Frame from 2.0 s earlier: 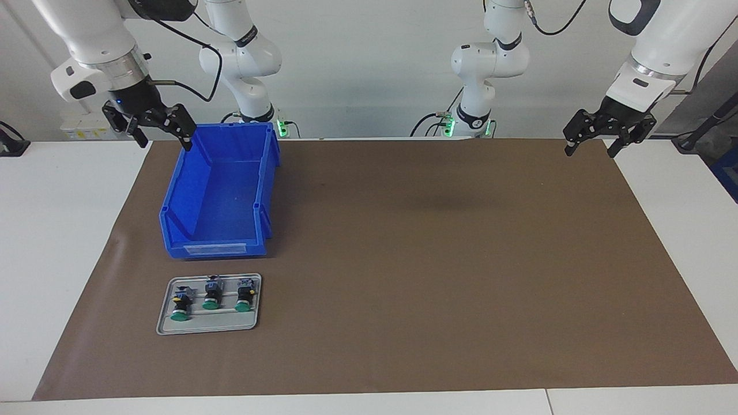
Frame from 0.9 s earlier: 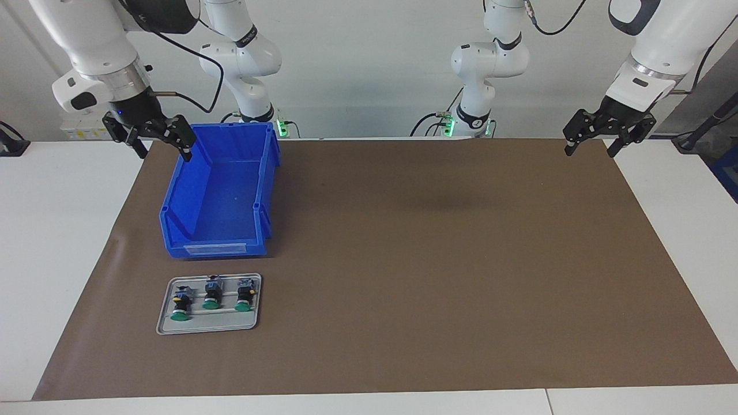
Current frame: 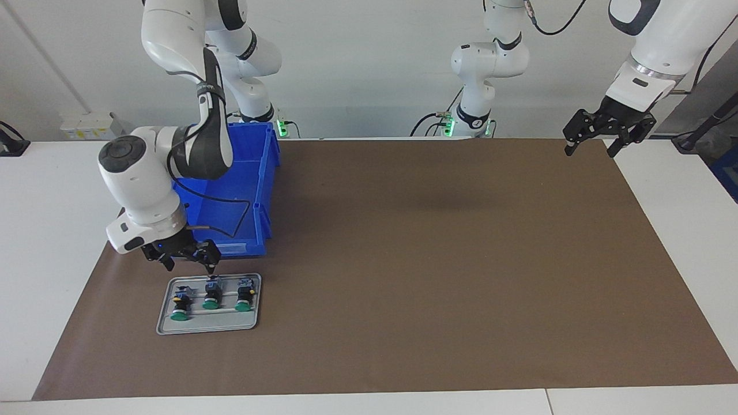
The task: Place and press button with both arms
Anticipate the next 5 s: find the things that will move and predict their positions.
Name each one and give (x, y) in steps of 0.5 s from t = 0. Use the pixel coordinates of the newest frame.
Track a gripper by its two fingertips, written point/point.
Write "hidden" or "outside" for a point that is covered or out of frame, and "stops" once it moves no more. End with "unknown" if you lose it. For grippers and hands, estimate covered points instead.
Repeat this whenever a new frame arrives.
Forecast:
green-capped push button: (212, 293) (212, 293) (212, 293) (210, 294) (204, 297) (248, 282) (335, 250) (382, 225) (394, 225) stops
robot's left gripper: (571, 152)/(611, 153) (571, 152)/(611, 153) (571, 152)/(611, 153) (571, 152)/(611, 153) (571, 152)/(611, 153) (571, 152)/(611, 153) (571, 152)/(611, 153) (571, 152)/(611, 153) (570, 152)/(610, 153) (569, 154)/(612, 159) (543, 156)/(586, 168)
robot's right gripper: (173, 269)/(210, 272) (187, 289)/(223, 288) (192, 292)/(227, 291) (205, 294)/(220, 293) (200, 295)/(212, 297) (251, 277)/(258, 285) (338, 246)/(342, 255) (389, 213)/(391, 222) (397, 220)/(398, 229) (396, 225)/(398, 233) (394, 216)/(399, 239)

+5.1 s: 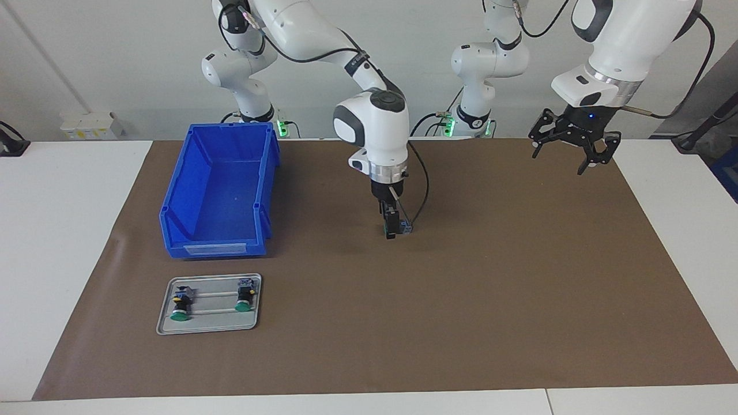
green-capped push button: (398, 228) (398, 228) (398, 228) (398, 228) (398, 228) (398, 228) (398, 228) (398, 228) (398, 229) (401, 232) (412, 237)
robot's left gripper: (538, 156)/(581, 170) (501, 166)/(532, 191) (446, 192)/(464, 218) (405, 207)/(418, 233) (392, 220)/(403, 245) (385, 217)/(395, 241) (385, 218)/(395, 240) (385, 222)/(391, 237) (386, 226)/(391, 236) (387, 229)/(394, 240) (400, 235)/(409, 246)
robot's right gripper: (385, 215)/(391, 238) (321, 199)/(334, 222) (231, 175)/(253, 197) (165, 163)/(195, 180) (127, 142)/(165, 151) (134, 140)/(174, 146) (141, 140)/(183, 145) stops

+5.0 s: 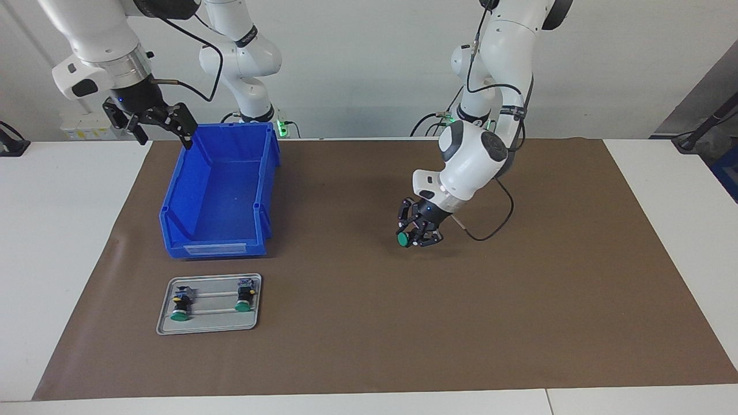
green-capped push button: (412, 237) (411, 233) (403, 217) (403, 207) (406, 201) (405, 197) (409, 199) (409, 205) stops
robot's left gripper: (399, 235)/(408, 246) (400, 229)/(408, 241) (391, 214)/(400, 226) (396, 199)/(404, 210) (399, 193)/(406, 204) (399, 189)/(406, 200) (404, 191)/(411, 201) (406, 194)/(414, 205) (416, 196)/(424, 207) (428, 196)/(435, 208) (436, 193)/(442, 207)

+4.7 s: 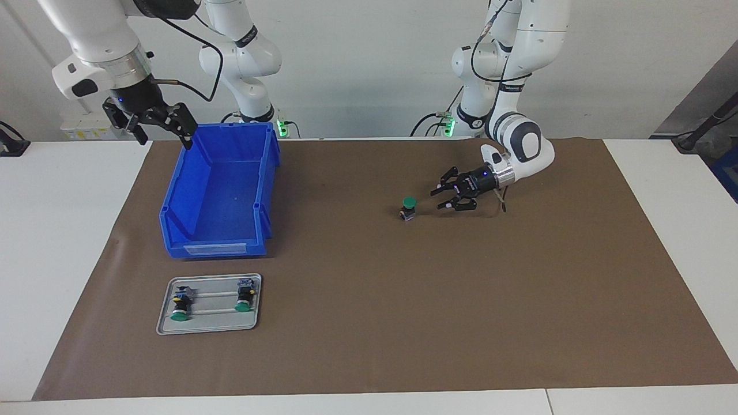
robot's left gripper: (432, 195)/(439, 208) (442, 191)/(448, 205) (449, 181)/(455, 195) (441, 183)/(451, 196) (427, 198)/(438, 205) (419, 198)/(419, 198) (411, 202)/(411, 202) (407, 201)/(408, 201) (407, 202)/(408, 203) (407, 202)/(408, 203) (412, 198)/(421, 202)

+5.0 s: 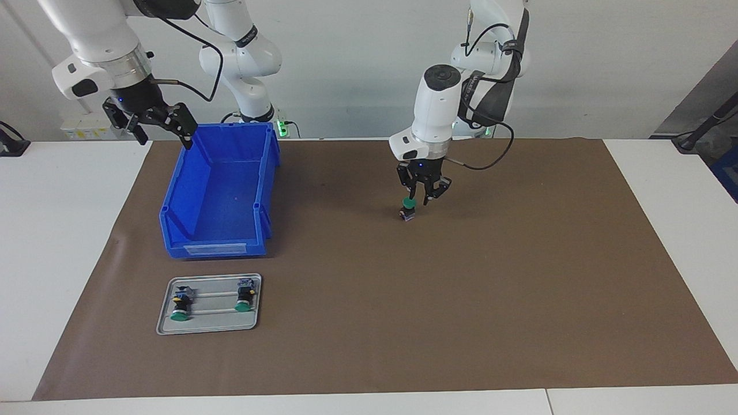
robot's left gripper: (414, 198)/(426, 203) (457, 188)/(492, 194) (515, 173)/(553, 174) (542, 150)/(584, 151) (555, 143)/(596, 145) stops
robot's right gripper: (146, 141)/(187, 146) (146, 141)/(187, 146) (146, 141)/(187, 146) (145, 141)/(187, 145) (177, 145)/(219, 148) (283, 172)/(321, 173) (358, 184)/(394, 182) (388, 197)/(420, 193) (395, 212)/(423, 206) (397, 217)/(425, 208) (403, 217)/(415, 213)

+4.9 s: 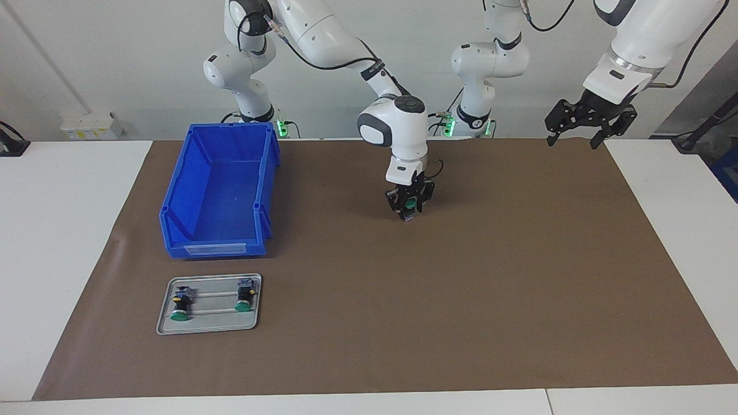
green-capped push button: (408, 209) (406, 208) (359, 203) (283, 210) (216, 216) (227, 213) stops
robot's right gripper: (401, 218)/(419, 212) (400, 217)/(413, 214) (349, 210)/(365, 209) (239, 219)/(257, 217) (211, 224)/(226, 222) (224, 222)/(238, 220) (218, 221)/(232, 218) (220, 220)/(233, 218) (218, 220)/(237, 217) (207, 218)/(239, 213) (180, 197)/(217, 195)

